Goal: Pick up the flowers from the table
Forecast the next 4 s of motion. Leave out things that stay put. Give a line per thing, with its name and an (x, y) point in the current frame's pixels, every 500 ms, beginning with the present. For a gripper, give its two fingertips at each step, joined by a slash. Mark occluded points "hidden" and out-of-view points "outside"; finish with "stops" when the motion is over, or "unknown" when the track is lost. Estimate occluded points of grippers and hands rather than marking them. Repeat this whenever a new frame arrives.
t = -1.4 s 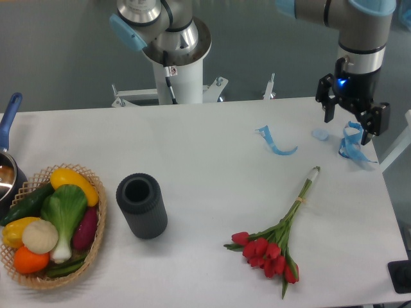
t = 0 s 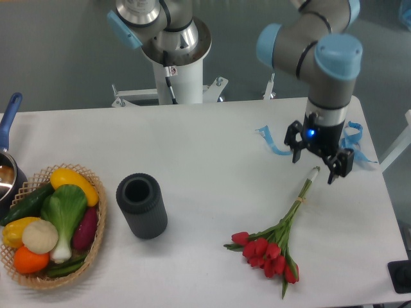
red tulip bouquet: (275, 240) (275, 240) (275, 240) (275, 240) (272, 239) (271, 237) (271, 237) (253, 222) (238, 211)
gripper: (328, 179)/(295, 159) (314, 218)/(283, 197) (303, 219)/(274, 199) (299, 221)/(271, 202) (292, 220)/(279, 210) (291, 217)/(286, 214) (294, 213)/(289, 210) (272, 205)/(265, 202) (255, 195)/(248, 191)

